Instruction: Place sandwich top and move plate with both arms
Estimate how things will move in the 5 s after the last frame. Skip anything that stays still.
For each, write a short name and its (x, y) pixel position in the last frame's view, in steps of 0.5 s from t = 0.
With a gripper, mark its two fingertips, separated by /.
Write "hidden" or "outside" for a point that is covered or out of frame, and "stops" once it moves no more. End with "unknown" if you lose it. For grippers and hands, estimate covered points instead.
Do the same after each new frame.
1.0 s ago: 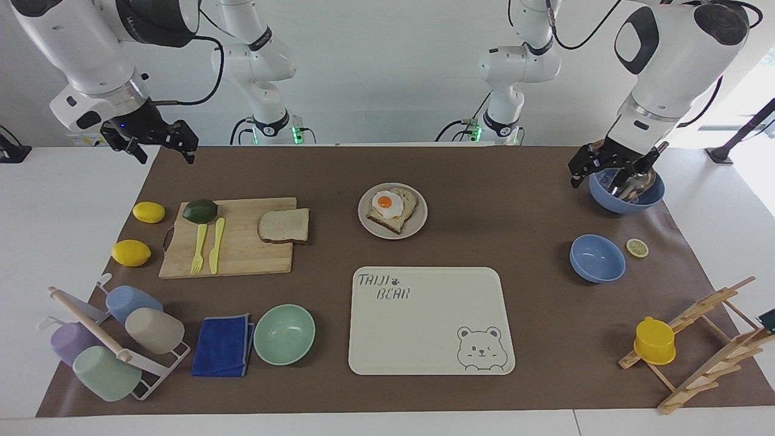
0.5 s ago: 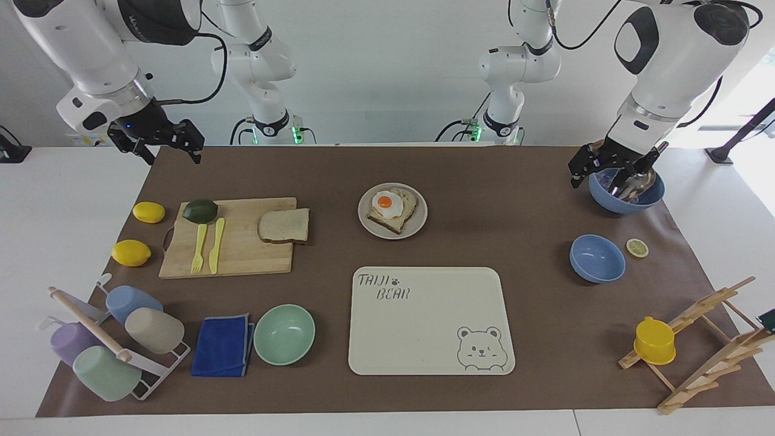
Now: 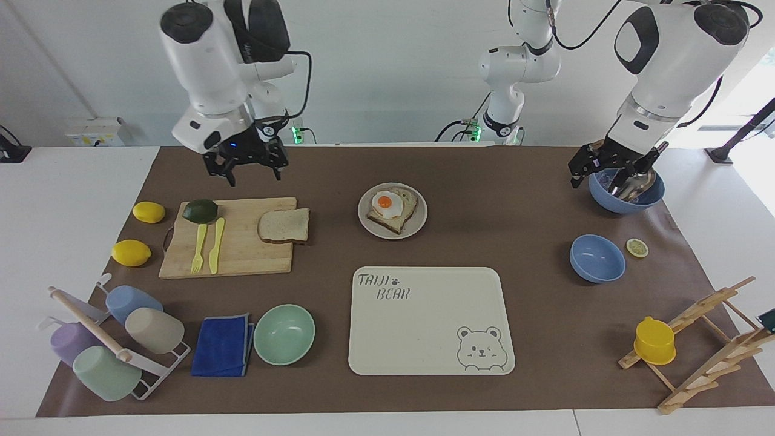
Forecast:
plain bread slice: (283, 225) (283, 225) (283, 225) (283, 225) (293, 222) (363, 205) (386, 210) stops
robot's left gripper: (577, 184)/(618, 182) (577, 184)/(618, 182) (577, 184)/(618, 182) (577, 184)/(618, 182) (577, 184)/(617, 182) (576, 184)/(617, 182) (576, 184)/(617, 182) (576, 184)/(616, 182) (543, 192)/(582, 191) (468, 206)/(500, 208) (428, 213)/(456, 217)
robot's right gripper: (234, 183)/(276, 178) (295, 223)/(328, 226) (285, 227)/(314, 232) (284, 225)/(305, 227) (300, 219)/(304, 220) (383, 194)/(385, 194) (401, 201)/(404, 201) (380, 199)/(409, 201) (248, 176)/(290, 178) (179, 172)/(222, 171) (163, 172)/(205, 171)

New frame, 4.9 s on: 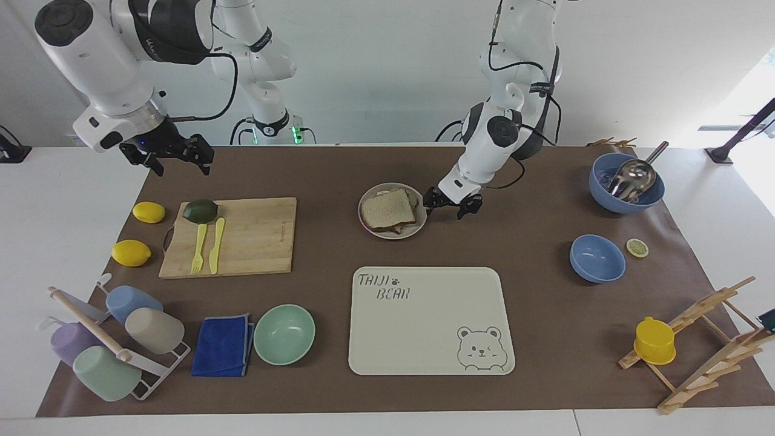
plain bread slice: (387, 210) (387, 210) (388, 210) (390, 211) (399, 221) (425, 250) (428, 295) (431, 318) stops
round pale plate: (392, 211) (392, 211) (393, 211) (395, 212) (406, 220) (430, 248) (433, 292) (434, 315) stops
bread slice with fried egg: (392, 210) (392, 210) (393, 210) (395, 211) (404, 220) (428, 247) (431, 290) (432, 312) stops
robot's left gripper: (430, 213)/(458, 217) (425, 212)/(448, 215) (423, 212)/(441, 214) (425, 211)/(427, 212) (437, 214)/(438, 215) (466, 245)/(467, 245) (473, 302)/(475, 302) (471, 303)/(476, 302) (493, 296)/(520, 291) (564, 236)/(599, 229) (570, 183)/(609, 179)

